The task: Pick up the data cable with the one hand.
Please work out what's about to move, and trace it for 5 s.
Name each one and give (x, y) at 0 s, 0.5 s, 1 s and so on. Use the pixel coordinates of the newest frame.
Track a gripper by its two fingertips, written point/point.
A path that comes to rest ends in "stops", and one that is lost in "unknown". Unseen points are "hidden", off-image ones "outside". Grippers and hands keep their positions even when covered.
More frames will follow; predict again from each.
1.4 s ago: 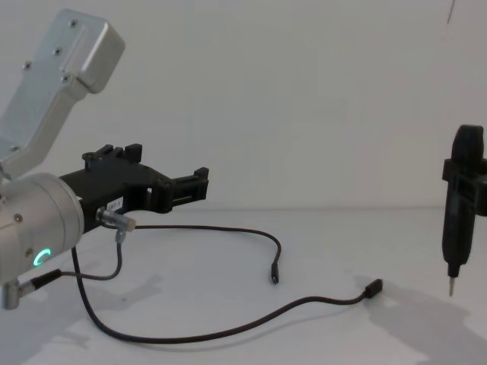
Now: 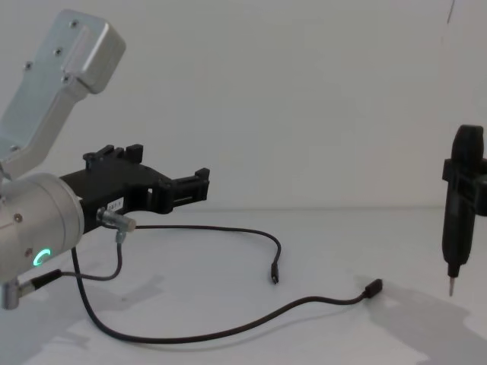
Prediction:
black data cable: (212, 290) (212, 290) (212, 290) (212, 290) (212, 290) (212, 290) (212, 290) (212, 290) (206, 288) (201, 286) (202, 282)
black test pen: (461, 204) (461, 204) (461, 204) (461, 204) (461, 204) (461, 204) (461, 204) (461, 204) (461, 204) (461, 203) (463, 194)
left gripper: (203, 183)/(135, 154) (221, 192)/(157, 160) (248, 208)/(190, 176) (269, 234)/(216, 206) (288, 257)/(235, 228) (307, 281)/(255, 250) (314, 293)/(267, 265) (317, 304)/(278, 278) (310, 301)/(290, 287) (302, 296)/(297, 291) (304, 288)/(298, 283)
right gripper: (463, 185)/(447, 170) (463, 185)/(447, 170) (463, 185)/(447, 170) (463, 185)/(447, 170) (463, 185)/(447, 170) (463, 185)/(447, 170) (463, 185)/(447, 170) (463, 185)/(447, 170) (463, 185)/(447, 170) (464, 184)/(448, 169) (465, 174)/(449, 160)

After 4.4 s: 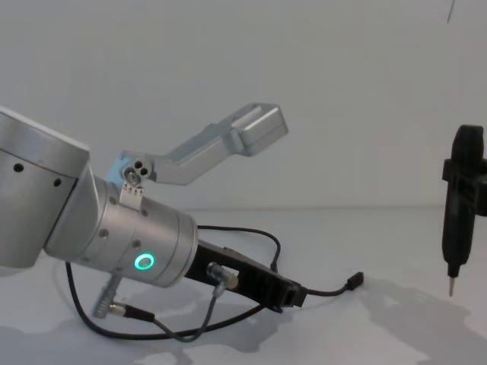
black data cable: (201, 286) (201, 285) (207, 269) (213, 252) (218, 238) stops
black test pen: (461, 204) (462, 202) (465, 159) (469, 115) (469, 80) (456, 79) (446, 79) (436, 78) (433, 80) stops
left gripper: (302, 297)/(297, 291) (303, 295)/(298, 290) (308, 261)/(302, 255) (313, 227)/(307, 221) (317, 199)/(311, 192) (318, 195)/(313, 189) stops
right gripper: (463, 185)/(447, 170) (464, 183)/(448, 169) (470, 135)/(455, 123) (477, 87)/(461, 78) (479, 49)/(464, 42) (465, 48)/(451, 43) (454, 48)/(441, 43) (443, 47)/(431, 43) (440, 49)/(428, 44) (439, 51)/(428, 46) (438, 52)/(427, 48)

